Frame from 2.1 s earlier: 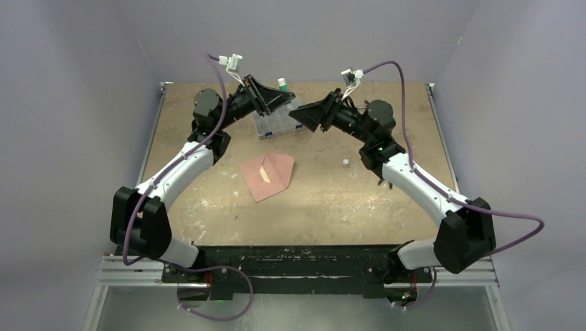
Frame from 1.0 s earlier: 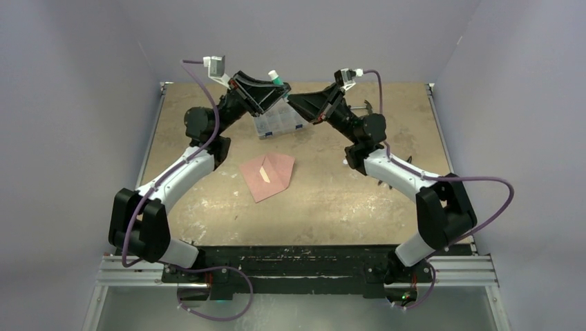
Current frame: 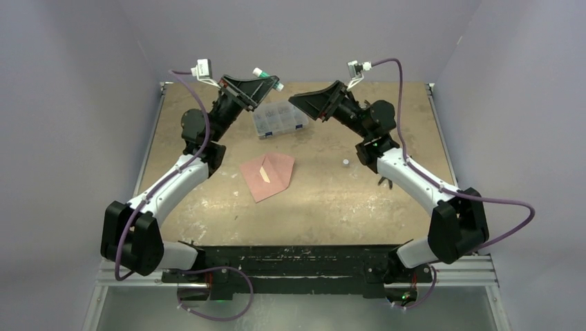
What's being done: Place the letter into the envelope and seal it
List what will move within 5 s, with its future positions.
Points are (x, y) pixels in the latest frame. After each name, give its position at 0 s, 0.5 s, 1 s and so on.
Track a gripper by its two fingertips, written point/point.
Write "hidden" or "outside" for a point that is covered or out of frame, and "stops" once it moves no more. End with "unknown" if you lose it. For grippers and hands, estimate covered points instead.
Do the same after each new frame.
green and white glue stick: (268, 79) (272, 80) (270, 78) (272, 85) (273, 82) (272, 77) (272, 79) (278, 80) (276, 67) (282, 70) (283, 70)
robot's left gripper: (276, 76)/(276, 76) (280, 79)/(280, 77) (278, 75)/(278, 74) (283, 89)/(283, 93) (281, 80)/(280, 81) (281, 75)/(281, 75) (281, 74)/(281, 75) (289, 78)/(288, 83) (284, 62)/(285, 63) (290, 69)/(291, 69) (291, 69)/(291, 68)
robot's right gripper: (291, 97)/(294, 95) (284, 89)/(286, 89) (282, 84)/(282, 84) (288, 95)/(287, 96) (294, 79)/(285, 86) (283, 85)/(283, 85) (286, 83)/(284, 86) (296, 81)/(285, 88) (296, 64)/(298, 62) (290, 80)/(300, 74) (291, 77)/(293, 76)

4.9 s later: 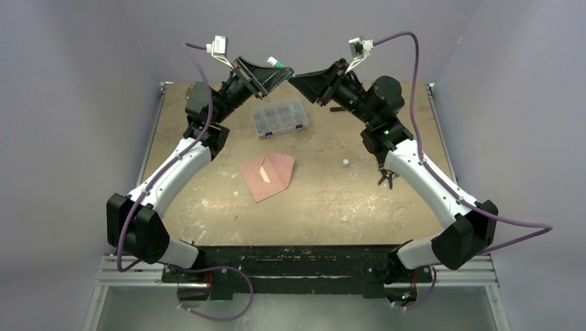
green and white glue stick: (283, 69) (282, 72) (285, 92) (273, 83) (273, 82) (274, 83) (272, 87) (269, 95) (273, 94) stops
robot's left gripper: (291, 69)/(291, 68) (291, 71)/(291, 71) (292, 89)/(292, 93) (282, 78)/(283, 83) (283, 77)/(283, 82) (283, 78)/(283, 83) (283, 77)/(284, 83) (268, 75)/(269, 94) (270, 77)/(269, 88) (272, 82)/(271, 88) (270, 83)/(270, 86)
robot's right gripper: (291, 77)/(294, 76) (292, 82)/(293, 82) (298, 96)/(297, 97) (307, 84)/(291, 94) (287, 86)/(281, 90) (287, 84)/(279, 89) (284, 86)/(281, 88) (279, 97)/(277, 99) (283, 95)/(281, 97) (283, 96)/(282, 98) (285, 91)/(280, 97)

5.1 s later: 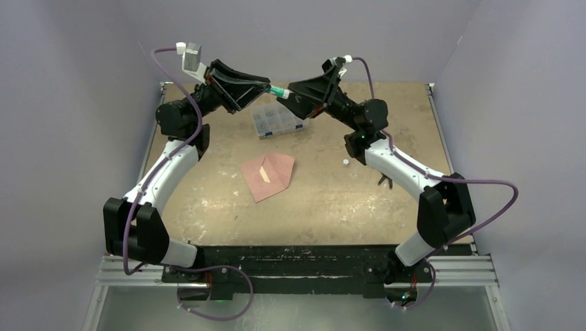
green and white glue stick: (273, 91) (279, 91) (276, 90) (275, 89) (275, 90) (274, 91) (272, 91) (275, 94) (283, 103) (268, 146) hidden
robot's left gripper: (268, 79)/(268, 83) (277, 81)/(278, 85) (274, 82)/(276, 86) (272, 83)/(274, 87) (271, 82)/(273, 87) (271, 85)/(274, 89) (271, 82)/(273, 86) (258, 80)/(273, 94) (223, 83)/(245, 88) (239, 148)/(240, 147) (252, 160)/(253, 159)
robot's right gripper: (288, 85)/(278, 96) (277, 82)/(271, 91) (275, 85)/(271, 91) (277, 87)/(270, 96) (278, 87)/(273, 94) (277, 89)/(274, 93) (273, 88)/(271, 91) (271, 93)/(270, 96) (283, 100)/(286, 101) (262, 152)/(266, 151) (259, 171)/(263, 169)

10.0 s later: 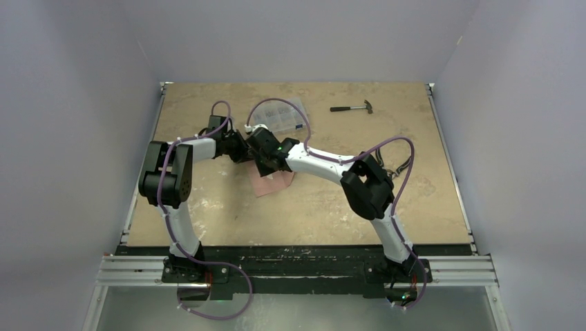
green and white glue stick: hidden hidden (266, 165) (291, 153) (311, 145) (321, 144) (311, 139) (304, 134) stops
robot's left gripper: (256, 158)/(257, 157) (257, 158)/(258, 157) (257, 157)/(258, 157) (253, 155)/(263, 148) (251, 147)/(265, 137) (254, 156)/(267, 148) (253, 161)/(267, 152) (253, 163)/(267, 155) (257, 161)/(262, 158) (251, 167)/(255, 165) (251, 173)/(253, 172)
robot's right gripper: (262, 172)/(266, 170) (261, 165)/(265, 163) (264, 165)/(268, 164) (288, 146)/(291, 146) (309, 143)/(312, 145) (316, 144)/(318, 146) (302, 134)/(308, 142) (303, 131)/(310, 140) (302, 135)/(304, 138) (294, 157)/(296, 158) (282, 157)/(287, 159)

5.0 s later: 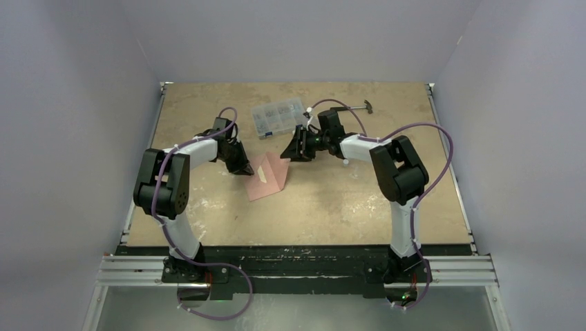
pink envelope: (266, 176) (263, 178) (260, 179) (256, 178) stops
robot's left gripper: (251, 173)/(253, 172) (251, 174)/(252, 173) (251, 173)/(252, 173) (251, 172)/(252, 172) (251, 156)/(252, 155) (249, 172)/(250, 172) (248, 174)/(249, 174) (250, 174)/(251, 174) (251, 176)/(252, 175) (247, 174)/(248, 173) (241, 172)/(242, 171)
robot's right gripper: (281, 157)/(287, 160) (268, 161)/(273, 165) (266, 173)/(269, 175) (262, 174)/(265, 175) (259, 175)/(262, 174) (259, 174)/(262, 174) (260, 174)/(263, 173) (259, 179)/(264, 176) (253, 178)/(262, 172) stops

